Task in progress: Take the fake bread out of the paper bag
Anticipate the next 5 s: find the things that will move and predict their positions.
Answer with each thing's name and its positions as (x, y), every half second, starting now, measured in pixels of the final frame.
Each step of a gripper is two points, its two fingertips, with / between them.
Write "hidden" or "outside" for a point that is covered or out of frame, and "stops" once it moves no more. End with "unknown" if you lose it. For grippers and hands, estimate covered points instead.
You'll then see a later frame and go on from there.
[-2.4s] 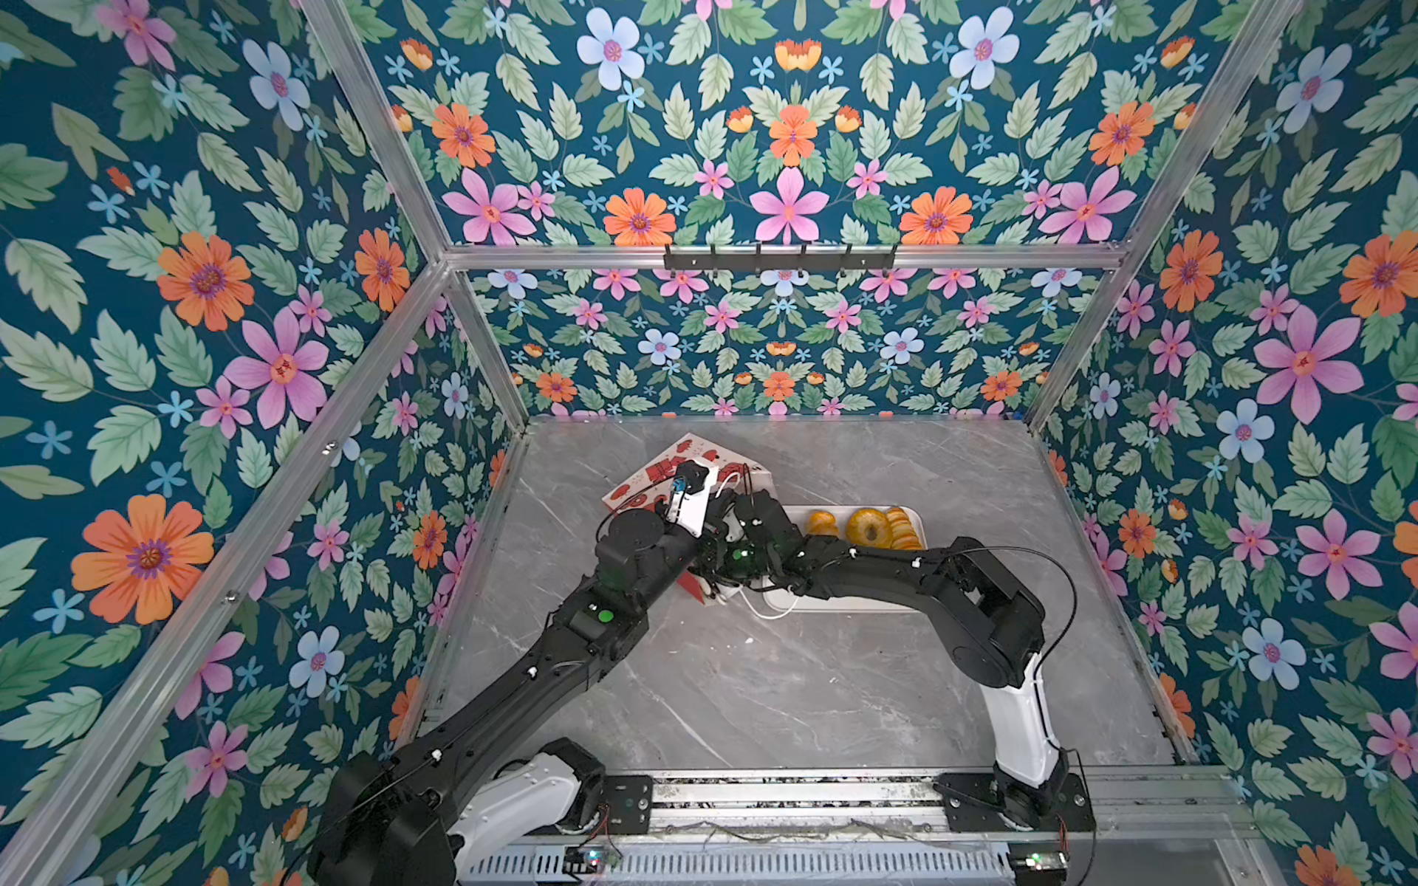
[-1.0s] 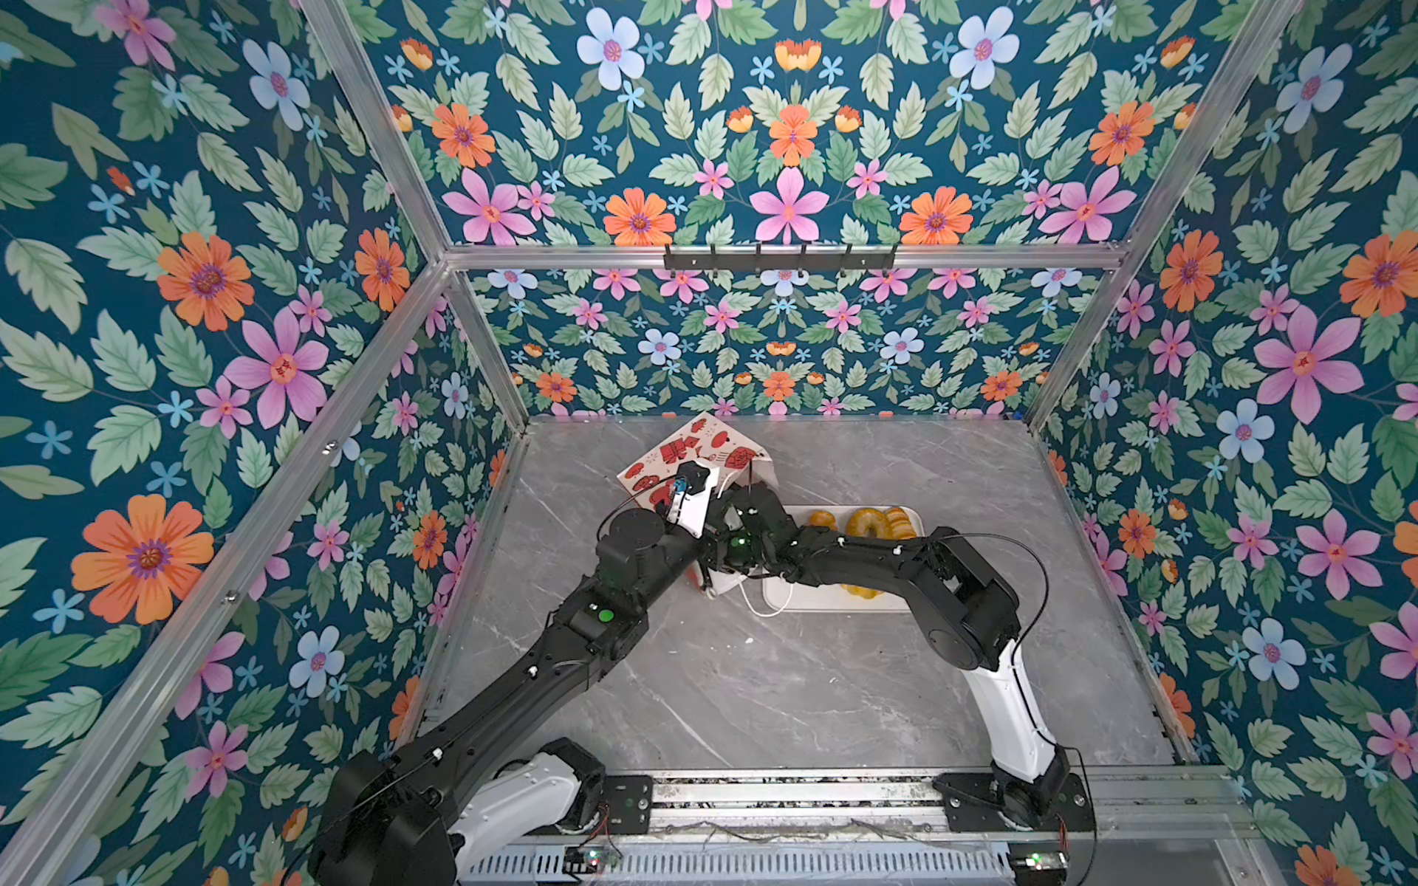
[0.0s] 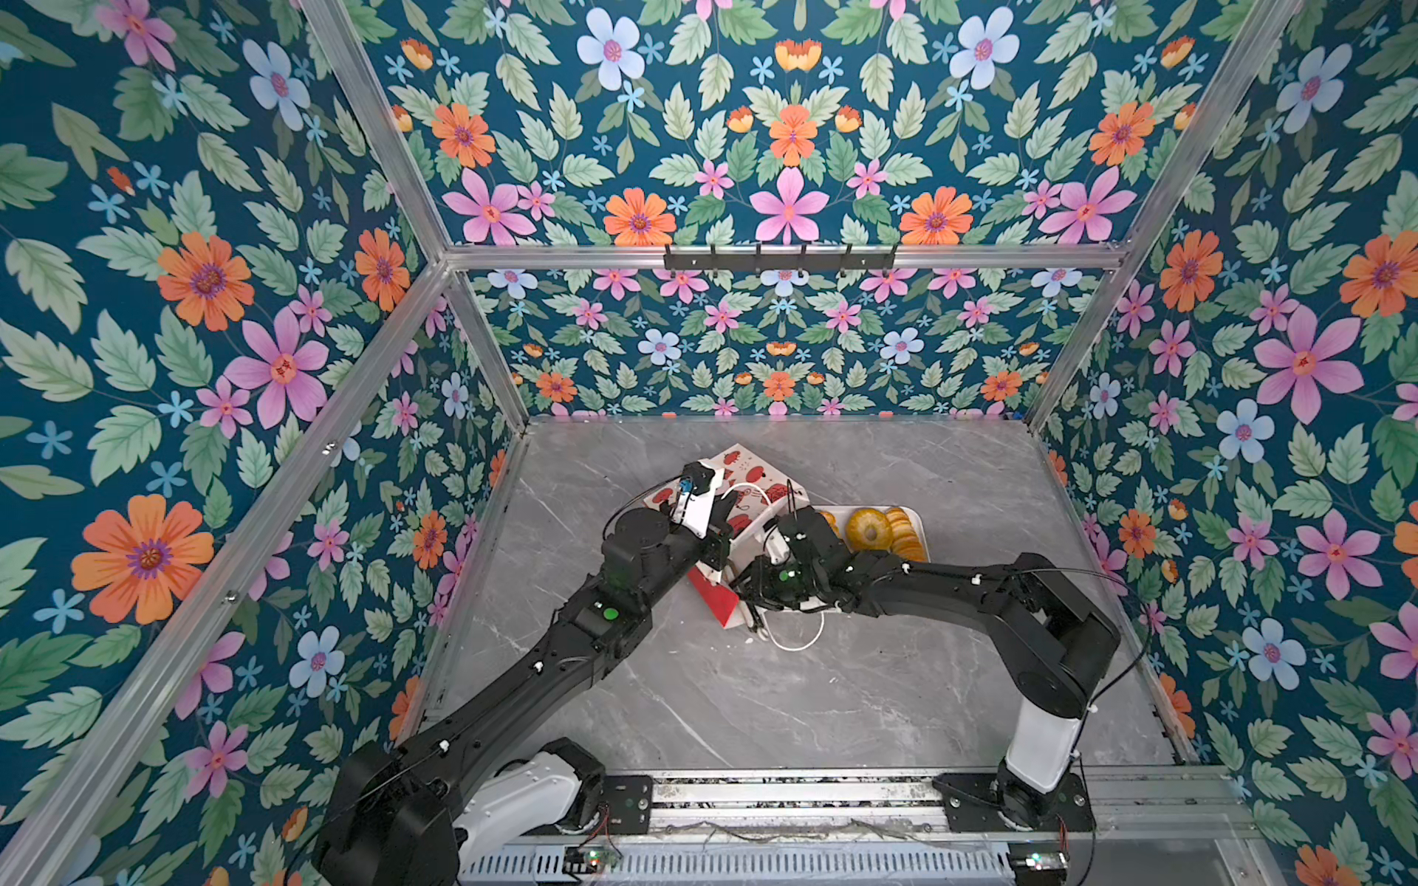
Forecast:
red and white paper bag: (722, 527) (712, 525) (700, 524) (687, 517) (668, 511) (645, 507) (632, 513) stops
fake croissant: hidden hidden (730, 544) (750, 543) (765, 545) (778, 549) (788, 550) (784, 559) stops
white-tipped tongs: (742, 578) (757, 588) (776, 598) (802, 603) (823, 606) (840, 609) (843, 594) (837, 592) (837, 585) (855, 565) (900, 534)
robot's left gripper: (735, 495)/(735, 495) (735, 495)/(735, 495) (732, 496)/(732, 496) (719, 487)/(719, 487) (689, 485)/(689, 485) (664, 485)/(664, 485) (649, 492)/(649, 492) stops
robot's right gripper: (728, 590)/(735, 592) (749, 602)/(757, 604) (768, 616)/(776, 618) (792, 629)/(799, 631) (829, 619)/(836, 620) (834, 625)/(842, 627) (836, 609)/(845, 610) (834, 608)/(843, 609) (834, 603)/(851, 606) (835, 590)/(851, 595) (892, 545)/(909, 550)

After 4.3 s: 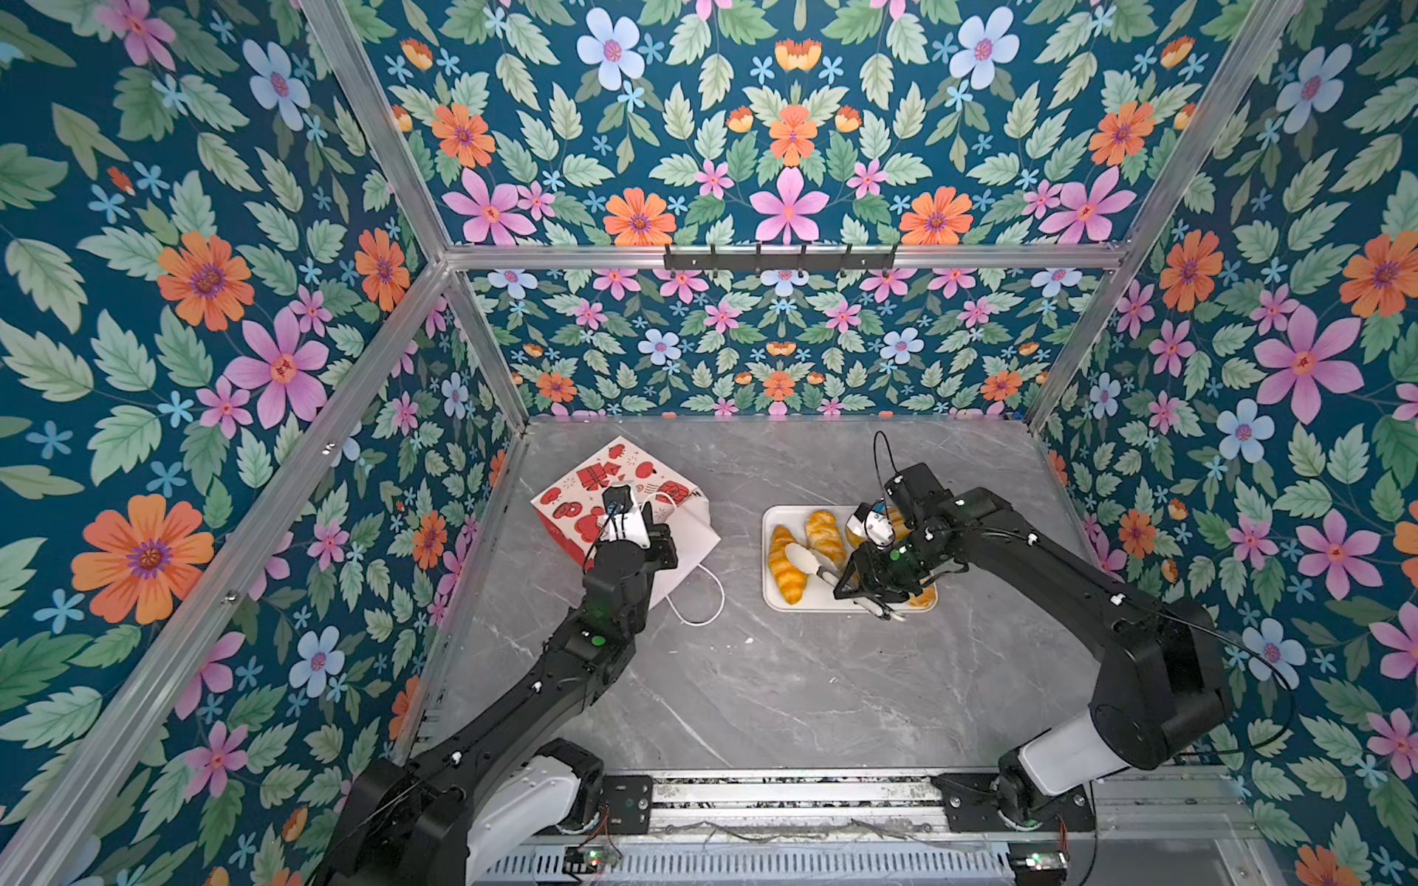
red and white paper bag: (625, 516) (625, 516) (623, 521) (624, 528) (658, 529) (688, 527) (729, 516) (734, 516) (737, 516) (748, 510) (751, 505)
white-tipped tongs: (837, 578) (882, 546) (949, 548) (977, 568) stops
robot's left gripper: (647, 506)/(647, 506) (647, 502)/(647, 502) (644, 494)/(644, 494) (639, 492)/(639, 492) (653, 473)/(653, 473) (682, 448)/(682, 448) (714, 417)/(714, 417) (726, 415)/(726, 415) (733, 412)/(733, 412) (734, 408)/(734, 408) (713, 412)/(713, 412)
robot's right gripper: (836, 595)/(853, 599) (860, 565)/(875, 571) (947, 554)/(966, 562) (966, 580)/(985, 590) (966, 574)/(1006, 600) (974, 566)/(1021, 598) (965, 565)/(1009, 597) (959, 563)/(1002, 595) stops

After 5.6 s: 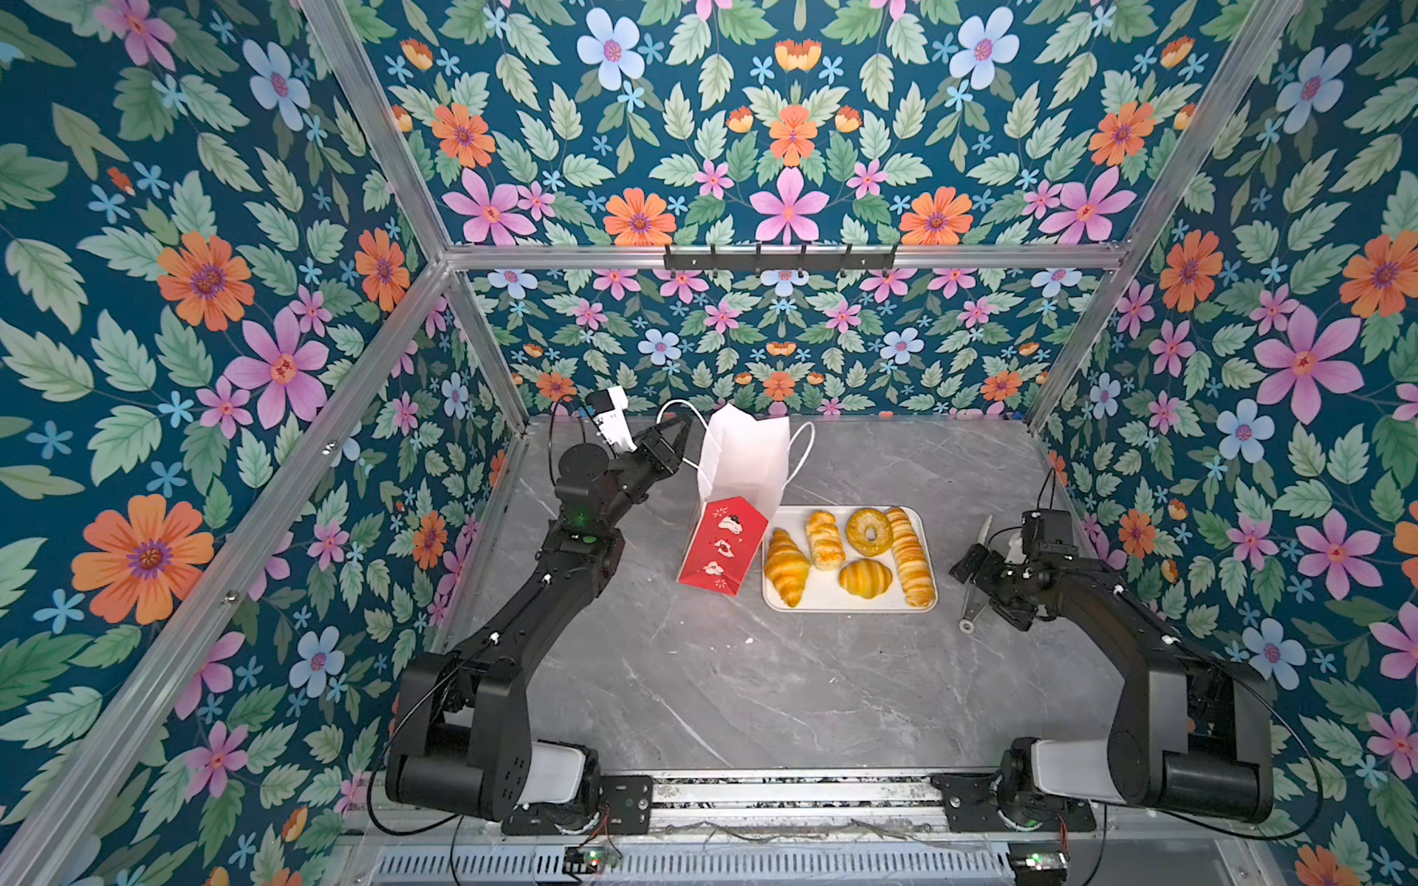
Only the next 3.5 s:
robot's left gripper: (686, 417)/(688, 416) (662, 424)/(679, 414) (626, 431)/(662, 414) (516, 497)/(576, 471) (527, 586)/(581, 559) (546, 553)/(599, 539) stops
robot's right gripper: (952, 573)/(993, 606) (951, 572)/(991, 606) (950, 571)/(991, 605) (962, 559)/(1004, 592) (962, 554)/(1016, 576) (965, 553)/(1020, 569) (955, 549)/(1010, 560) (943, 542)/(995, 547)

